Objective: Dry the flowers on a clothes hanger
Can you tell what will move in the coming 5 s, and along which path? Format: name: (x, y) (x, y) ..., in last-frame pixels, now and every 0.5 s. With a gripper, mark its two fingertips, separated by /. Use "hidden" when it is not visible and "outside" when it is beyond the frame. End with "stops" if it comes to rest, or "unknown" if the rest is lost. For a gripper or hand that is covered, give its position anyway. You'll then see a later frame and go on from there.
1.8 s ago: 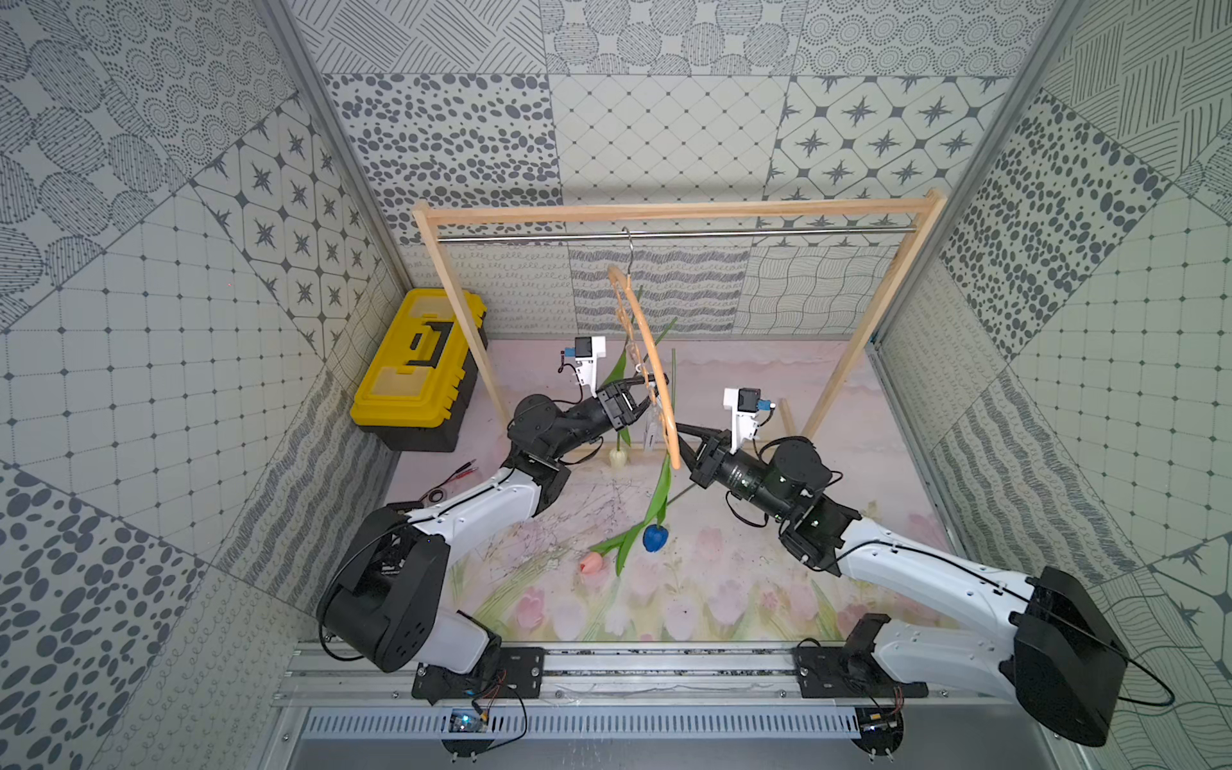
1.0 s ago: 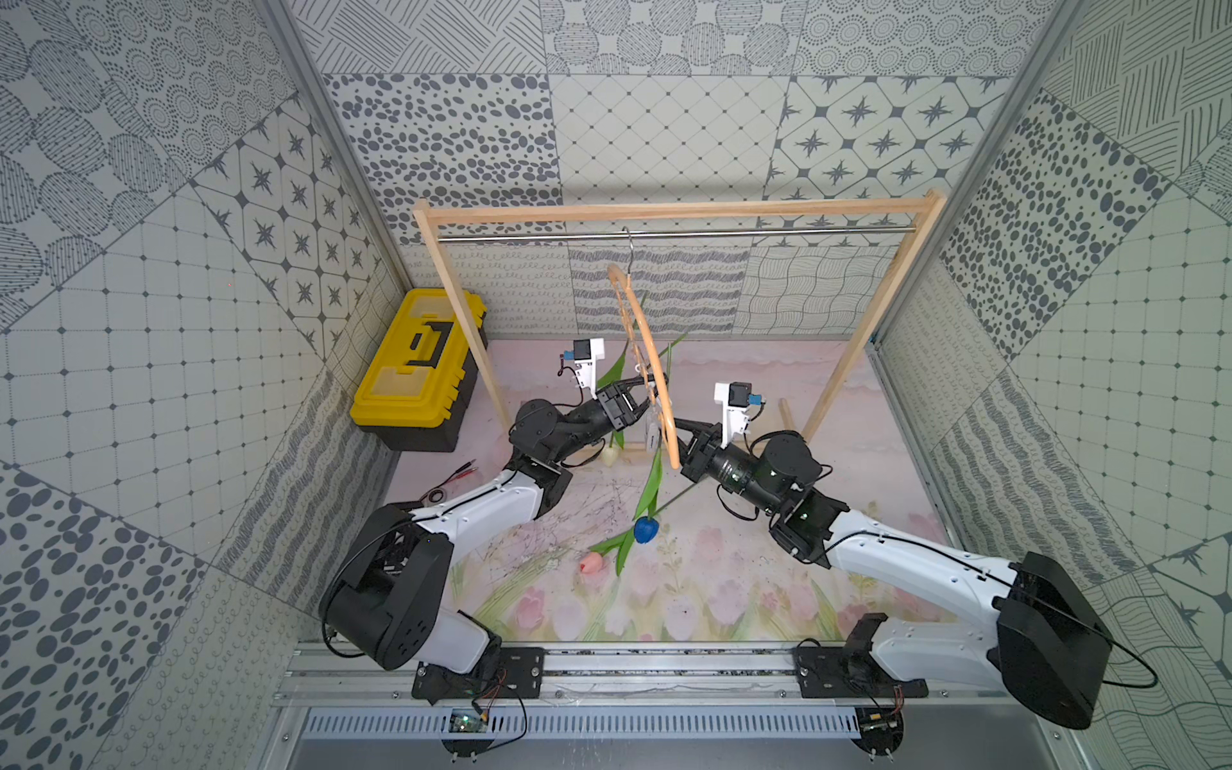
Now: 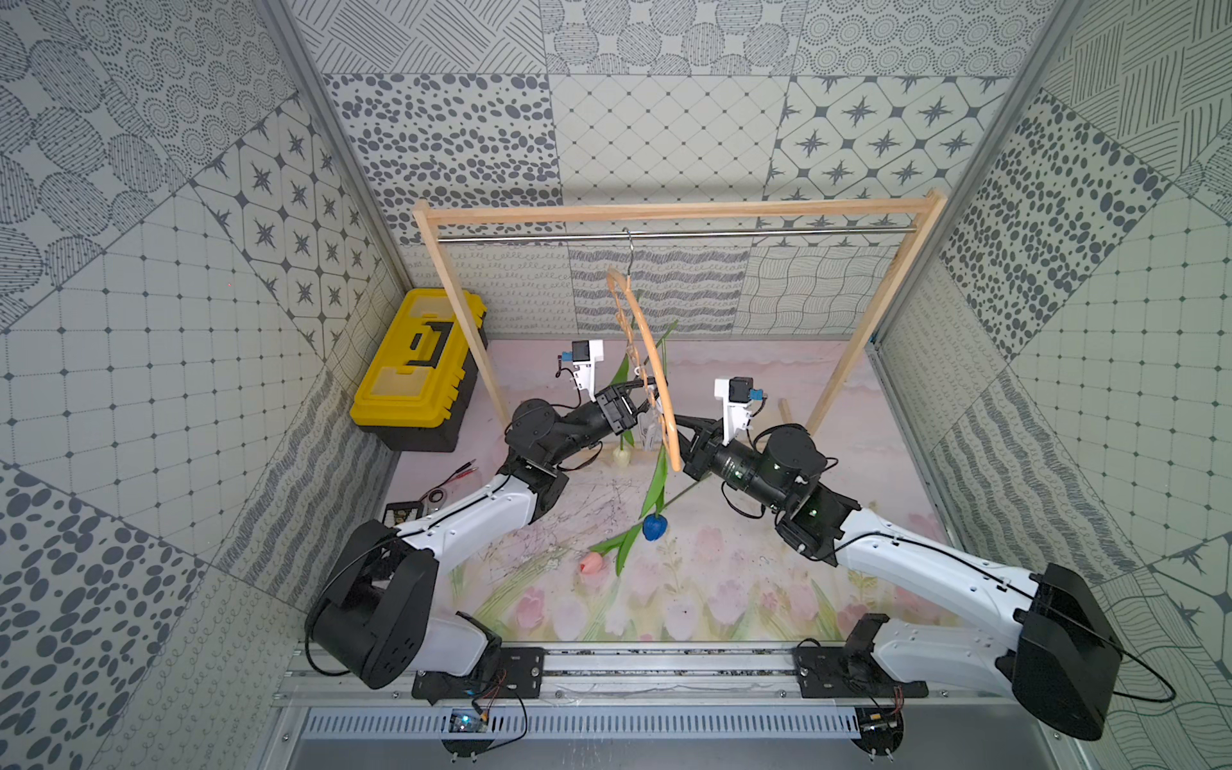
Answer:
blue tulip: (658, 460) (658, 459) (654, 443) (646, 417) (626, 421) stops
robot's left gripper: (664, 383)/(666, 382) (663, 390)/(668, 387) (641, 392)/(652, 389) (589, 406)/(619, 405) (552, 473)/(569, 469) (590, 539)/(611, 540) (627, 531)/(648, 536) (644, 518)/(661, 525) (660, 505)/(671, 510) (666, 510)/(672, 513) (669, 513)/(669, 513)
robot's right gripper: (660, 419)/(661, 419) (660, 421)/(661, 421) (688, 424)/(698, 422) (715, 450)/(730, 450) (736, 477)/(753, 481) (743, 480)/(759, 484) (744, 480)/(759, 485) stops

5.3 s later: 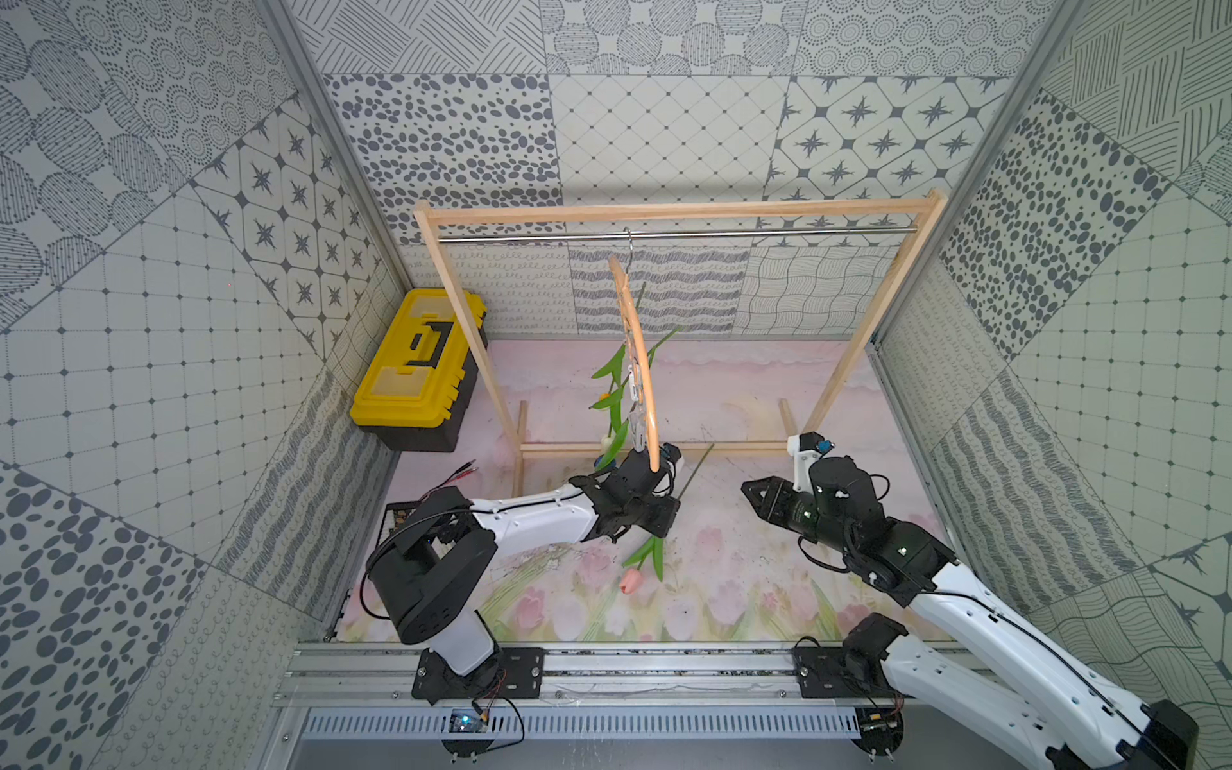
pink tulip: (660, 533) (675, 534) (690, 529) (694, 526) (710, 511) (722, 503) (725, 502) (726, 502) (724, 502) (703, 500) (692, 495)
blue tulip: (624, 414) (647, 407) (645, 411) stops
curved clothes hanger with clips: (635, 352) (643, 354) (644, 347) (646, 341) (647, 335) (648, 332) (649, 330) (649, 330) (646, 332) stops
orange tulip: (618, 356) (615, 363) (611, 357) (600, 361) (588, 366) (581, 369) (581, 364) (584, 362) (579, 366) (569, 372) (564, 376)
robot's left gripper: (673, 510)/(673, 510) (686, 509)/(687, 509) (701, 499)/(701, 499) (703, 496)/(703, 496) (681, 488)/(700, 492) (663, 443)/(692, 458) (678, 405)/(709, 423) (691, 391)/(714, 405) (699, 394)/(708, 401) (707, 399)/(716, 403) (710, 394)/(718, 397)
robot's right gripper: (743, 485)/(752, 489) (715, 489)/(723, 494) (702, 487)/(708, 491) (701, 483)/(701, 483) (719, 474)/(719, 475) (723, 462)/(725, 462) (725, 463)/(727, 464) (726, 464)/(727, 464) (726, 464)/(727, 464) (702, 459)/(703, 459) (693, 453)/(693, 453)

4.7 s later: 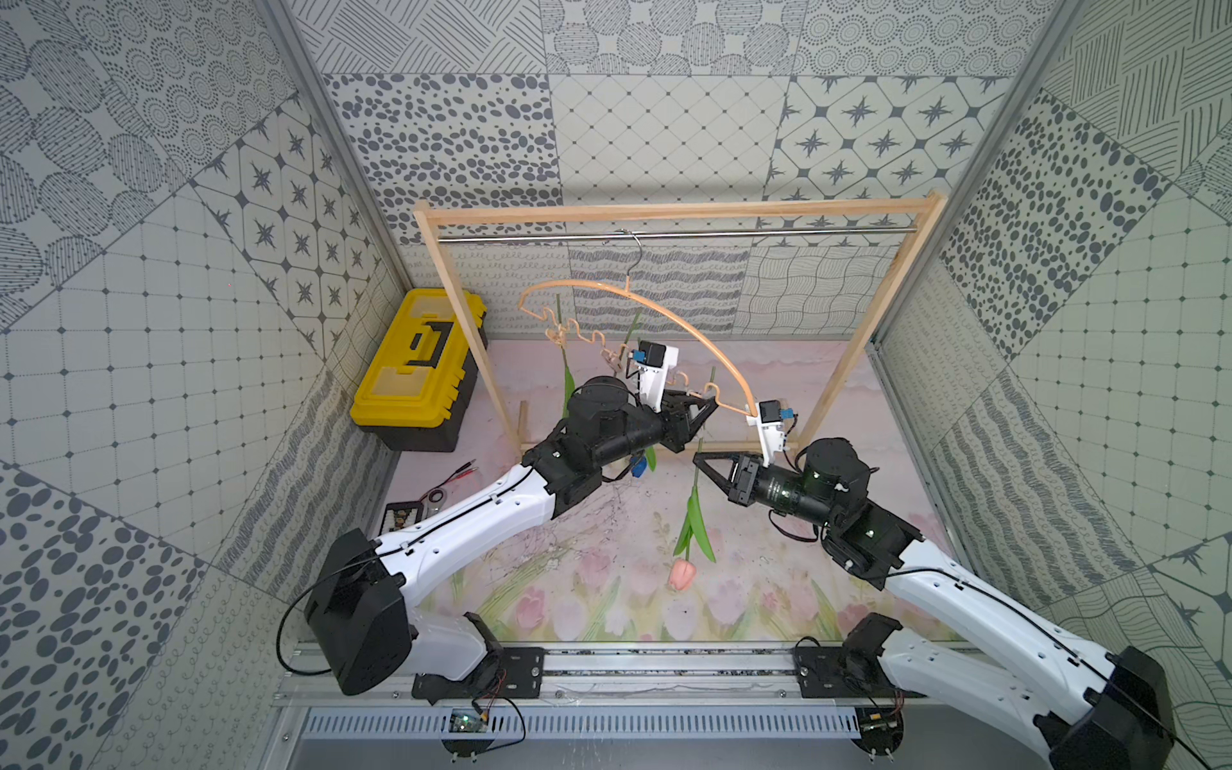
pink tulip: (693, 499) (692, 493) (691, 488) (691, 487) (686, 463) (647, 448) (603, 467) (583, 443) (575, 433) (568, 424) (578, 441)
blue tulip: (645, 418) (651, 421) (650, 420) (646, 421) (641, 417) (629, 409) (611, 406) (608, 400) (612, 398) (615, 395) (621, 404)
curved clothes hanger with clips: (641, 335) (638, 336) (636, 337) (637, 338) (639, 337) (626, 349) (611, 352) (606, 335) (612, 330) stops
orange tulip: (566, 373) (563, 378) (564, 381) (570, 380) (582, 366) (601, 359) (617, 358) (656, 348) (668, 352) stops
robot's left gripper: (708, 398)/(717, 401) (710, 393)/(718, 395) (711, 393)/(718, 396) (703, 394)/(722, 402) (670, 401)/(704, 413) (600, 448)/(644, 460) (494, 484)/(550, 478) (430, 473)/(482, 453) (450, 502)/(496, 483) (482, 470)/(526, 459) (495, 452)/(538, 447)
robot's right gripper: (694, 459)/(695, 458) (693, 452)/(694, 452) (694, 448)/(695, 448) (694, 446)/(694, 446) (693, 448)/(699, 448) (759, 453)/(783, 457) (801, 469)/(849, 482) (865, 448)/(916, 478) (851, 449)/(898, 470) (826, 430)/(873, 437) (782, 445)/(825, 444)

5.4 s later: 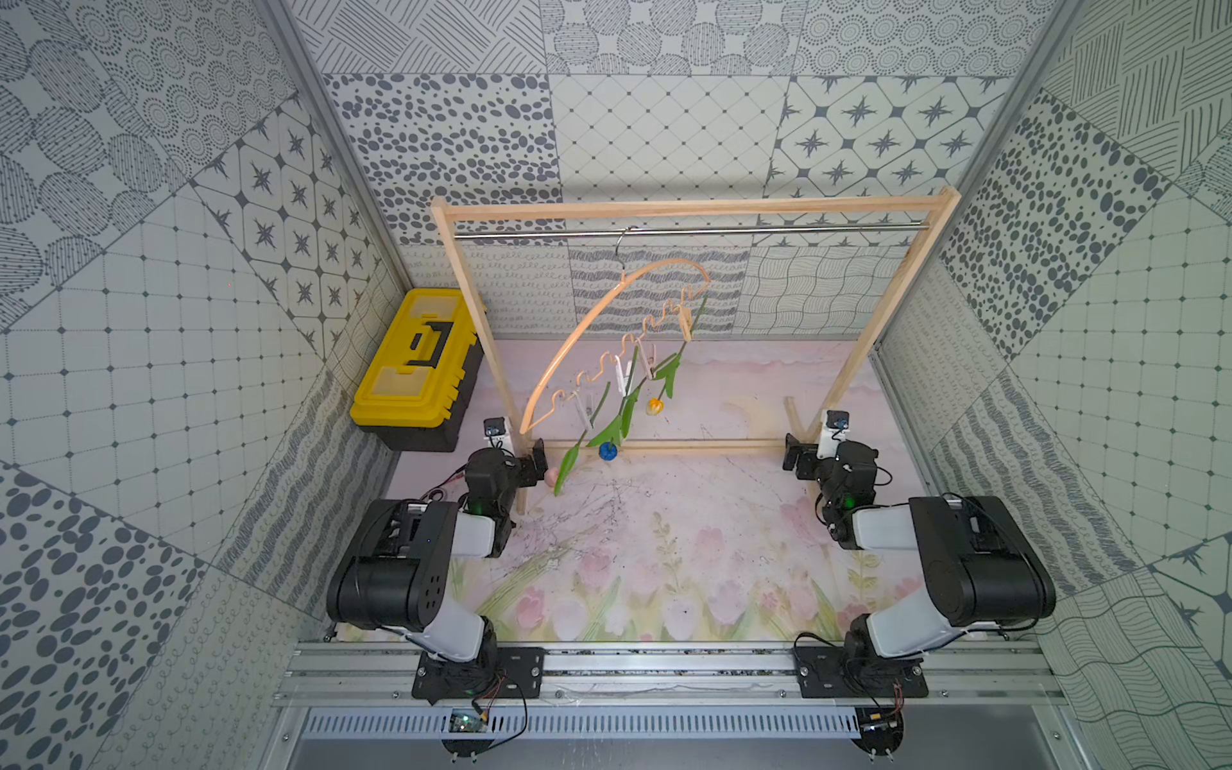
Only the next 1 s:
pink tulip: (572, 454) (604, 441) (616, 460)

